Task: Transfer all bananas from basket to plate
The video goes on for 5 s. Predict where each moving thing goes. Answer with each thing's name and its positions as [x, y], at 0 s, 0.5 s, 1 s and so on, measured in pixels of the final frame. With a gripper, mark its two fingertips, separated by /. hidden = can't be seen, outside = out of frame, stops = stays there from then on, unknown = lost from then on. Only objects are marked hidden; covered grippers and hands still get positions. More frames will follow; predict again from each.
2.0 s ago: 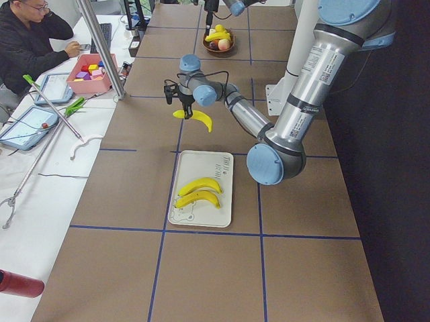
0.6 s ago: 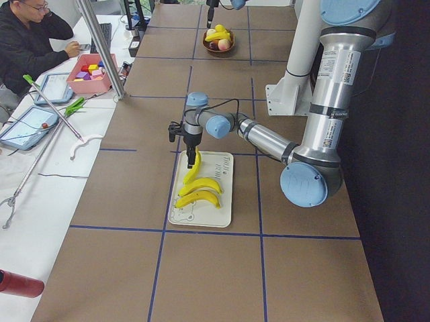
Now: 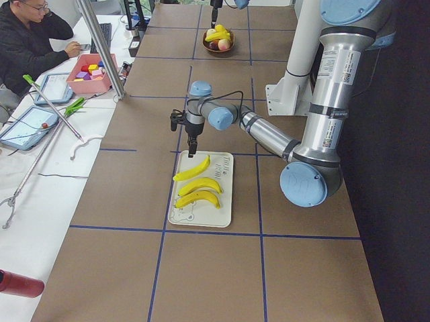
yellow banana: [218, 36] [218, 36] [218, 36] [218, 36] [216, 34] [212, 28] [210, 24] hidden hidden [210, 65] [211, 65]
robot's left gripper: [190, 157]/[190, 144] [193, 149]/[192, 135] [193, 146]/[192, 133] [193, 145]/[191, 131] [192, 144]/[191, 130] [193, 143]/[192, 129] [194, 126]/[191, 111] [199, 92]/[194, 76] [205, 78]/[199, 62] [206, 72]/[200, 56] [208, 71]/[203, 56]
robot's right gripper: [213, 28]/[213, 26] [221, 27]/[220, 23] [221, 32]/[223, 27] [223, 38]/[226, 32] [224, 38]/[225, 35] [221, 29]/[222, 28] [214, 32]/[214, 31] [215, 57]/[215, 57] [222, 63]/[222, 64] stops

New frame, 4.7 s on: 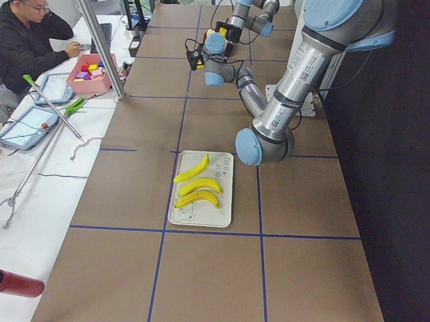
yellow banana: [210, 65] [211, 65] [212, 65] [205, 81] [199, 97] [196, 129] [193, 159] [194, 165] [197, 170] [202, 174] [206, 177]
robot's left gripper: [207, 72]/[201, 56] [208, 70]/[204, 57] [207, 67]/[205, 61] [204, 70]/[202, 65] [189, 99]/[187, 94] [184, 142]/[182, 136] [183, 163]/[181, 157] [184, 167]/[181, 158] [185, 169]/[180, 152] [182, 171]/[179, 154] [169, 193]/[172, 173]
robot's right gripper: [224, 65]/[223, 66] [224, 65]/[223, 66] [224, 64]/[223, 65] [225, 58]/[223, 61] [214, 46]/[214, 47] [213, 39]/[212, 34] [213, 36]/[210, 30] [212, 35]/[210, 28] [210, 29]/[206, 21] [208, 15]/[204, 7] [210, 5]/outside

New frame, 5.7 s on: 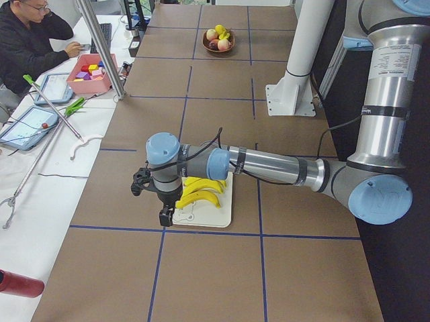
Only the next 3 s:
robot's left gripper: [170, 223]/[177, 201] [182, 241]/[187, 216] stops

